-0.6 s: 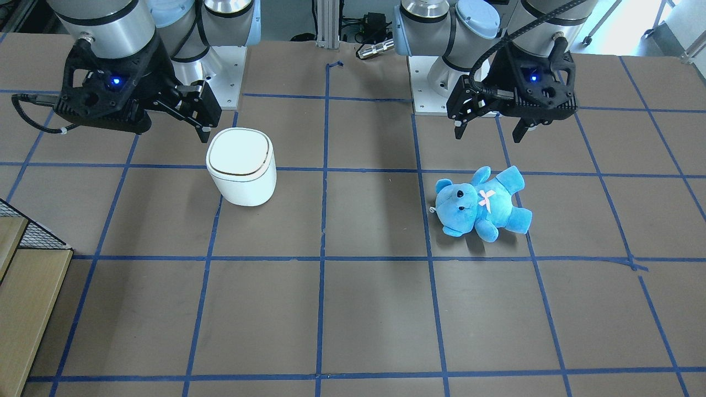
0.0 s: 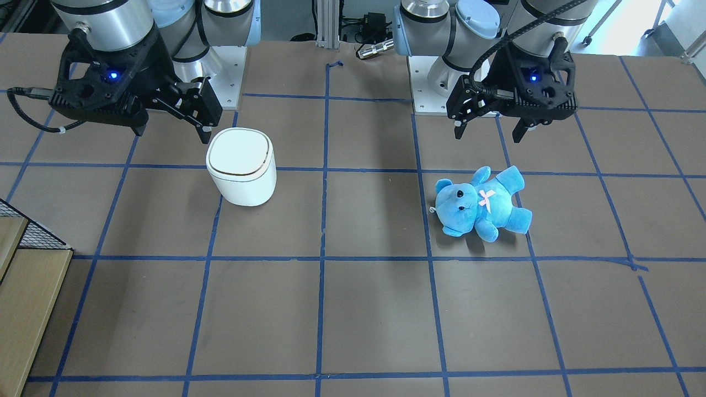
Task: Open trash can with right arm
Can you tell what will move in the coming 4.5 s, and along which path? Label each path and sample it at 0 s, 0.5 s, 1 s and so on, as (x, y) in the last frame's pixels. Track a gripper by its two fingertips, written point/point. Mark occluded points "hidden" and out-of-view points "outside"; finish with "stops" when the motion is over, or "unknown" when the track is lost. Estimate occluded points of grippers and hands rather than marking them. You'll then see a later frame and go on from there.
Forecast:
robot's right gripper: (204, 138)/(144, 130) (207, 129)/(163, 123) (219, 119)/(211, 118) (230, 140)/(230, 140) (234, 154)/(233, 154) (232, 143)/(224, 141) (220, 122)/(179, 115) (217, 127)/(165, 118) (214, 137)/(158, 129) (214, 139)/(158, 130)

